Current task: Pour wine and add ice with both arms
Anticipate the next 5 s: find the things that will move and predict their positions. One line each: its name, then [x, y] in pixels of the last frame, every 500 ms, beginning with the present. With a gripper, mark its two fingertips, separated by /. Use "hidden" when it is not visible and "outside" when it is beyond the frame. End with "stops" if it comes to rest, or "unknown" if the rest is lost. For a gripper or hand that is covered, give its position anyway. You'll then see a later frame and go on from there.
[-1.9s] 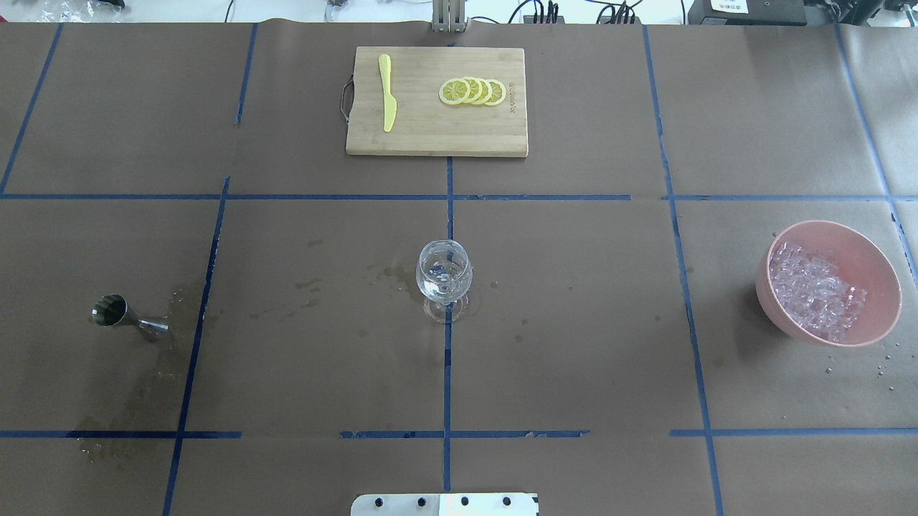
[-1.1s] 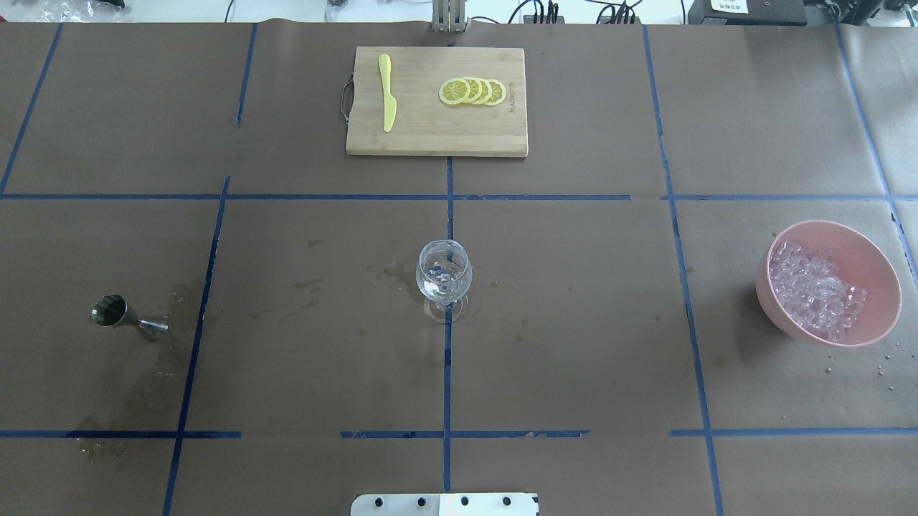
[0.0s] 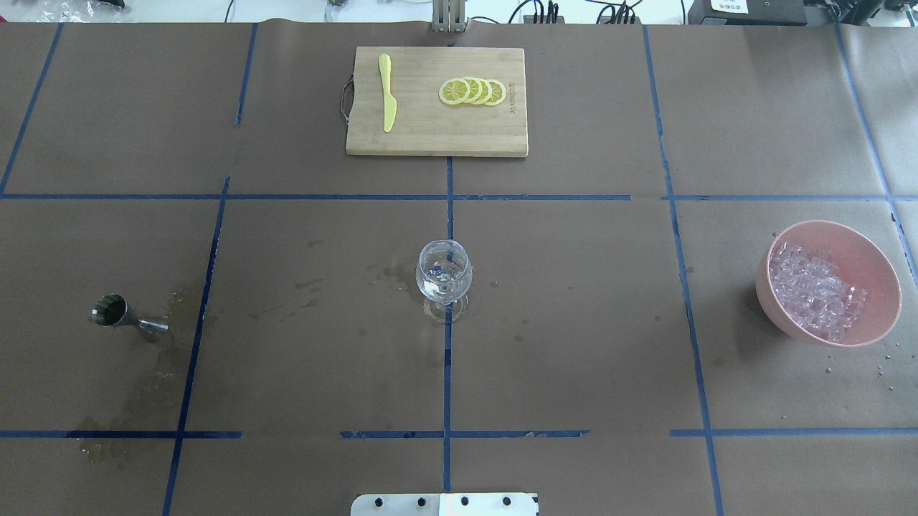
robot's left gripper: outside outside outside/[16, 280] [36, 309]/[75, 332] [70, 324]/[114, 342] [85, 328]/[136, 344] [111, 326]/[163, 336] [102, 309]/[156, 317] [115, 310]/[166, 316] [127, 304]/[155, 307] [130, 303]/[144, 304]

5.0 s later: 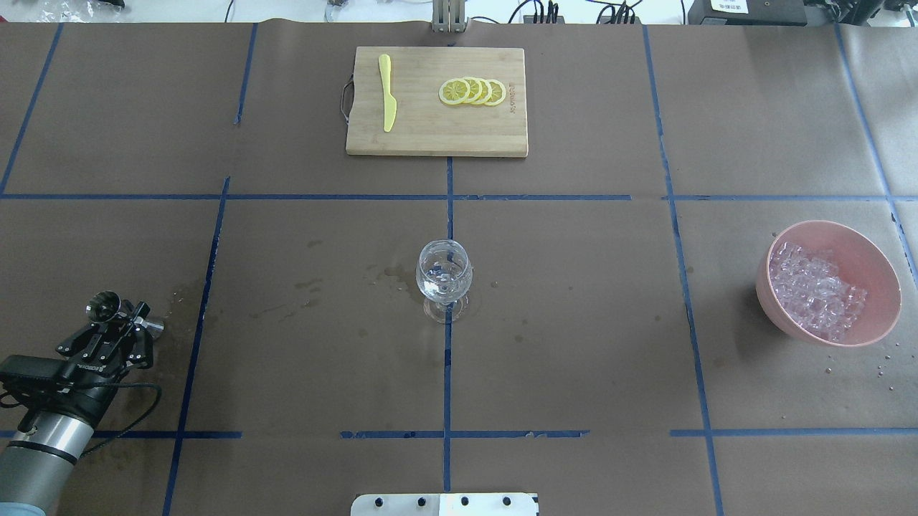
steel jigger: [123, 315] [128, 308] [169, 295] [231, 279] [293, 262] [345, 254] [384, 250] [405, 247] [404, 247] [399, 241] [395, 234]
robot's left gripper: [130, 303]/[143, 304] [135, 298]/[149, 300] [172, 288]/[185, 291] [254, 272]/[268, 276] [313, 247]/[327, 254] [363, 234]/[374, 244] [385, 245]/[395, 256] [398, 233]/[406, 246] [398, 234]/[402, 248] [395, 228]/[397, 242] [398, 219]/[397, 233]

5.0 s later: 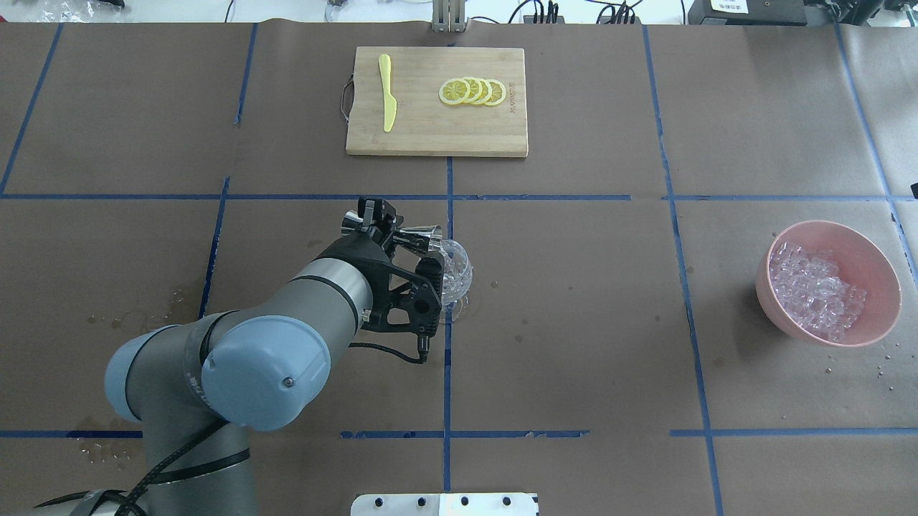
steel jigger: [394, 234] [397, 236] [397, 227] [379, 215] [285, 236] [147, 256] [87, 249] [96, 261] [104, 273] [110, 285] [116, 297]
robot's left gripper: [398, 219]/[397, 233] [403, 223]/[400, 237] [402, 216]/[400, 231] [377, 206]/[382, 220] [283, 234]/[293, 246] [159, 250]/[170, 257] [104, 243]/[116, 245] [107, 257]/[119, 259] [120, 269]/[132, 270] [127, 276]/[139, 278] [130, 283]/[147, 287]
robot's right gripper: outside outside outside [914, 197]/outside [907, 195]/outside [901, 194]/outside stops

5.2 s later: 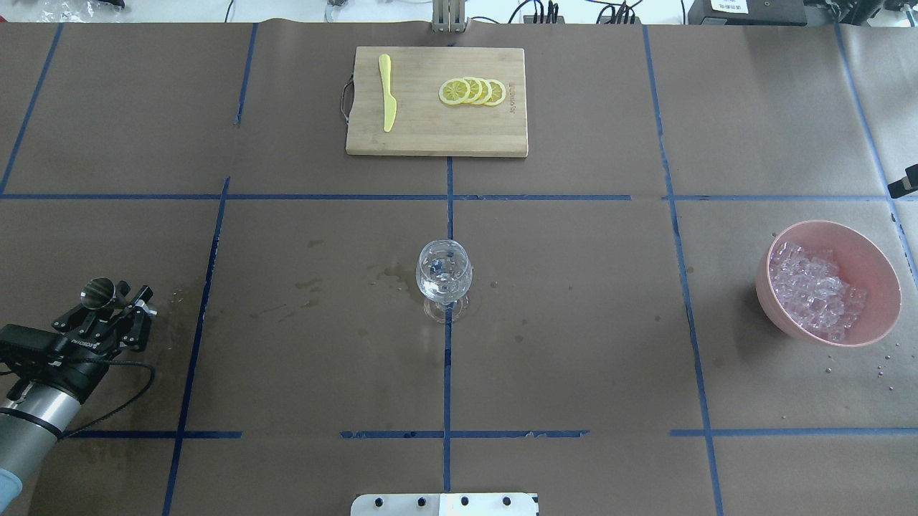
clear ice cube: [815, 285] [815, 285] [815, 285] [815, 285] [815, 285] [815, 285] [815, 285] [815, 285] [815, 278] [808, 246] [736, 203]
robot's left gripper: [129, 284]/[149, 288] [118, 292]/[163, 303] [110, 316]/[155, 333] [46, 340]/[91, 364] outside/[22, 363] outside outside outside outside outside outside
robot's right gripper: [896, 195]/outside [896, 194]/outside [896, 194]/outside [894, 196]/outside [848, 205]/[897, 208] [811, 245]/[862, 250] [809, 272]/[857, 280] [814, 284]/[844, 290] [817, 296]/[830, 299] [813, 245]/[825, 249] [737, 186]/[748, 192]

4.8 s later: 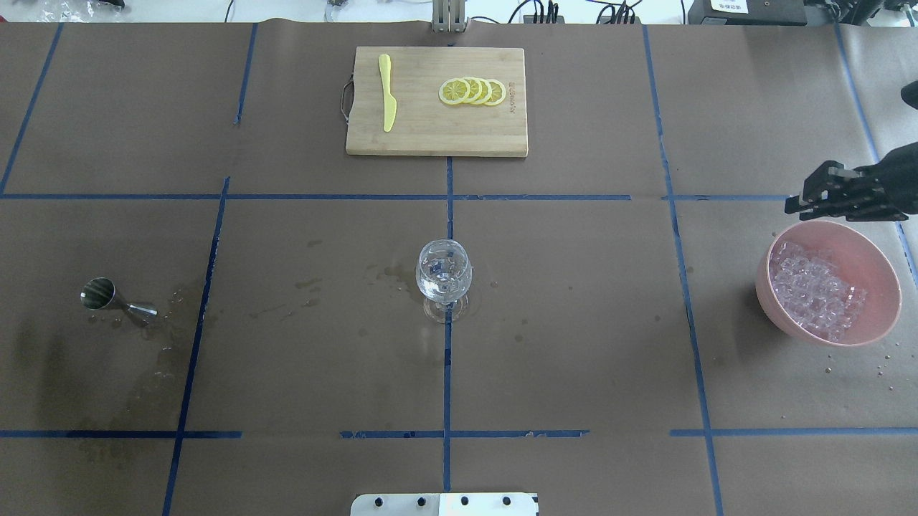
clear ice cube: [792, 212] [668, 192] [559, 219] [450, 251] [429, 257] [431, 264] [437, 268] [443, 272] stops
robot's right gripper: [781, 202]/[793, 208] [663, 185]/[674, 192] [525, 211]/[538, 219] [455, 253]/[469, 260] [437, 257]/[451, 265] [432, 255]/[453, 266] [434, 229]/[491, 260] [565, 180]/[618, 216] [725, 188]/[784, 206] [859, 192]/outside outside

